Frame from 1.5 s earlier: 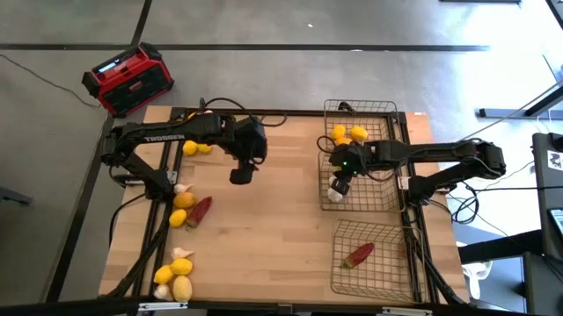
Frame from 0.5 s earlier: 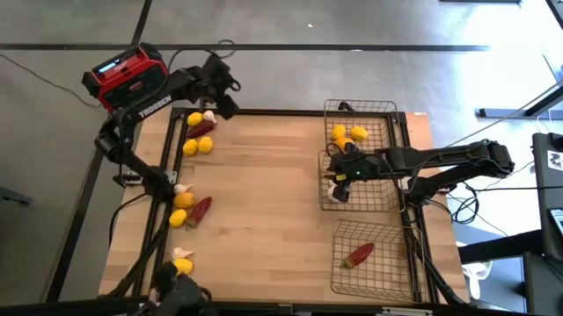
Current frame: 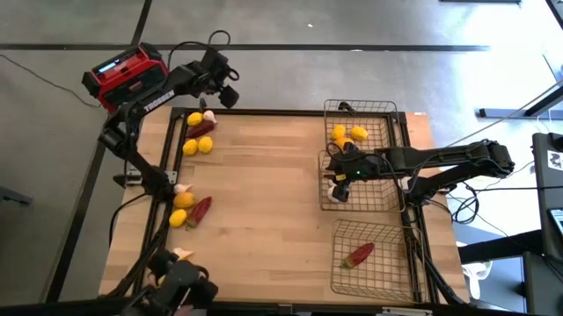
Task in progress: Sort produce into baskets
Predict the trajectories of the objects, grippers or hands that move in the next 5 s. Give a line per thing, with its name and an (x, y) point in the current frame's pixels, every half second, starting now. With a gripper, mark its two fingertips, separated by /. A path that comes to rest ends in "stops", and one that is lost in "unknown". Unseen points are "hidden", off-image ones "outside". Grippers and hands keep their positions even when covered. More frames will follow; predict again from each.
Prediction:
white garlic bulb: (209, 117) (209, 117) (209, 117) (209, 117) (208, 117) hidden (263, 126) (276, 138) (288, 151) (290, 154) (292, 159)
robot's left gripper: (215, 81)/(227, 90) (213, 95)/(225, 105) (205, 108)/(216, 117) (204, 112)/(215, 120) (206, 116)/(212, 121) (214, 111)/(219, 115) (245, 114)/(248, 119) (275, 139)/(274, 145) (287, 151)/(285, 158) (289, 152)/(287, 159) (291, 158)/(290, 164)
robot's right gripper: (324, 176)/(326, 170) (325, 175)/(326, 169) (325, 175)/(326, 169) (325, 175)/(326, 169) (325, 175)/(326, 169) (325, 175)/(326, 169) (321, 175)/(322, 169) (309, 170)/(309, 163) (291, 169)/(291, 162) (290, 172)/(290, 165) (289, 174)/(289, 167)

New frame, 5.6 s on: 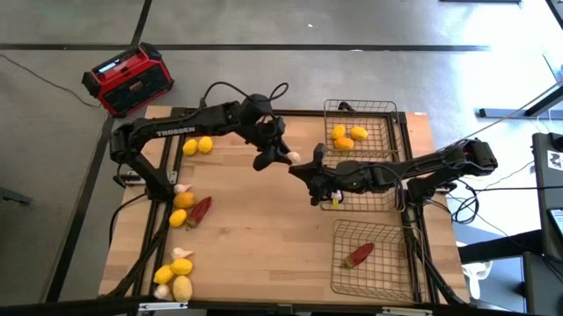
white garlic bulb: (294, 159) (313, 162) (333, 165) hidden hidden hidden hidden hidden (351, 190) stops
robot's left gripper: (291, 158)/(290, 164) (285, 152)/(284, 164) (280, 157)/(278, 170) (281, 160)/(278, 172) (281, 159)/(278, 172) (281, 159)/(278, 172) (281, 159)/(278, 172) (281, 159)/(278, 172) (281, 159)/(278, 172) (284, 158)/(281, 171) (282, 158)/(278, 174)
robot's right gripper: (290, 168)/(290, 167) (297, 167)/(297, 166) (328, 164)/(328, 163) (345, 179)/(345, 178) (350, 182)/(351, 181) (346, 184)/(346, 183) (345, 185)/(345, 184) (346, 184)/(346, 184) (346, 184)/(348, 179) (330, 170)/(331, 164) (317, 172)/(318, 166)

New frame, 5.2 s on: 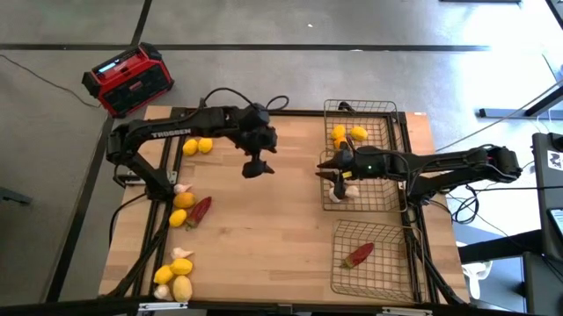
yellow lemon: (205, 145) (205, 145) (205, 145) (205, 145) (205, 145) (209, 145) (213, 146) (216, 147) (245, 157) (254, 169) (257, 175)
robot's left gripper: (275, 154)/(273, 173) (245, 135)/(252, 154) (215, 116)/(230, 130) (207, 127)/(221, 141) (199, 136)/(215, 147) (198, 141)/(213, 150) (205, 146)/(213, 153) (219, 144)/(225, 153) (248, 152)/(250, 163) (260, 174)/(257, 185) (261, 175)/(258, 185)
robot's right gripper: (316, 173)/(317, 167) (315, 172)/(316, 166) (315, 172)/(316, 166) (315, 172)/(316, 166) (314, 171)/(315, 165) (314, 171)/(315, 165) (314, 171)/(315, 165) (314, 171)/(315, 165) (309, 170)/(311, 159) (291, 175)/(292, 156) (274, 184)/(271, 166)

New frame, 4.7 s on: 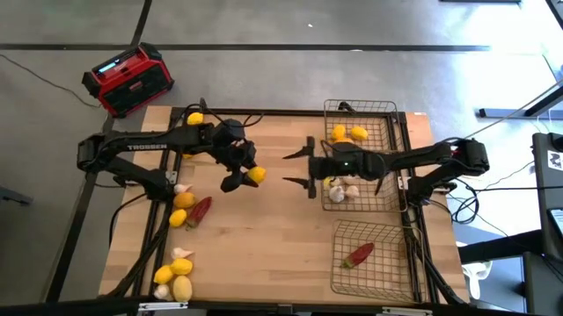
yellow lemon: (256, 175) (258, 174) (261, 174) (266, 177) (267, 177) (268, 175) (289, 160) (314, 141) (337, 125) (350, 123) (353, 122)
robot's left gripper: (261, 175)/(257, 186) (263, 174)/(260, 185) (269, 172)/(265, 183) (273, 177)/(269, 188) (273, 177)/(268, 188) (274, 173)/(270, 184) (270, 165)/(266, 181) (262, 159)/(261, 175) stops
robot's right gripper: (283, 178)/(282, 160) (271, 183)/(268, 165) (271, 183)/(267, 166) (270, 186)/(266, 169) (269, 187)/(265, 170) (269, 184)/(267, 173) (273, 176)/(272, 165) (304, 146)/(307, 135) (338, 126)/(344, 117) (349, 124)/(356, 117) (348, 130)/(355, 125)

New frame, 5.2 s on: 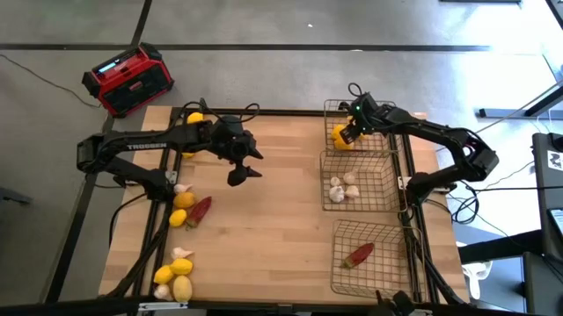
yellow lemon: (351, 122) (349, 124) (343, 126) (336, 127) stops
robot's left gripper: (263, 159)/(261, 176) (263, 159)/(262, 176) (264, 160)/(263, 176) (265, 159)/(264, 175) (250, 151)/(255, 166) (211, 139)/(223, 151) (190, 137)/(204, 147) (185, 140)/(198, 150) (183, 143)/(195, 153) (189, 147)/(198, 155) (196, 145)/(203, 152)
robot's right gripper: (350, 129)/(357, 124) (347, 132)/(355, 127) (346, 133)/(356, 126) (339, 129)/(350, 120) (319, 148)/(326, 135) stops

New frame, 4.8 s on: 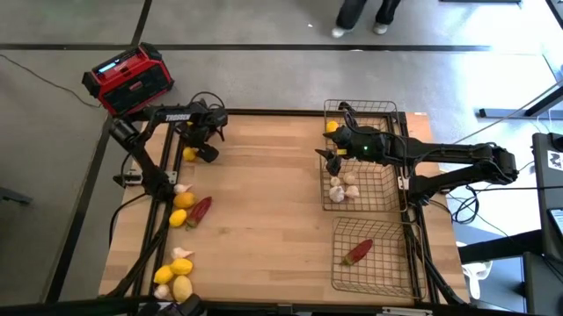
yellow lemon: (190, 154) (204, 140) (232, 130) (252, 136) (265, 144) (274, 151) (278, 155) (280, 156) (299, 145) (330, 132) (355, 118)
robot's left gripper: (190, 148)/(197, 156) (209, 136)/(215, 143) (234, 127)/(239, 135) (255, 131)/(257, 140) (268, 141)/(269, 153) (279, 146)/(279, 158) (283, 152)/(283, 163) (283, 146)/(284, 161) (272, 145)/(272, 164) stops
robot's right gripper: (316, 149)/(324, 135) (315, 153)/(322, 139) (308, 155)/(314, 141) (296, 153)/(301, 137) (282, 161)/(285, 145) (275, 167)/(276, 151) (275, 166)/(276, 154) (275, 164)/(276, 154) (292, 152)/(295, 141) (327, 137)/(333, 127) (353, 124)/(362, 117)

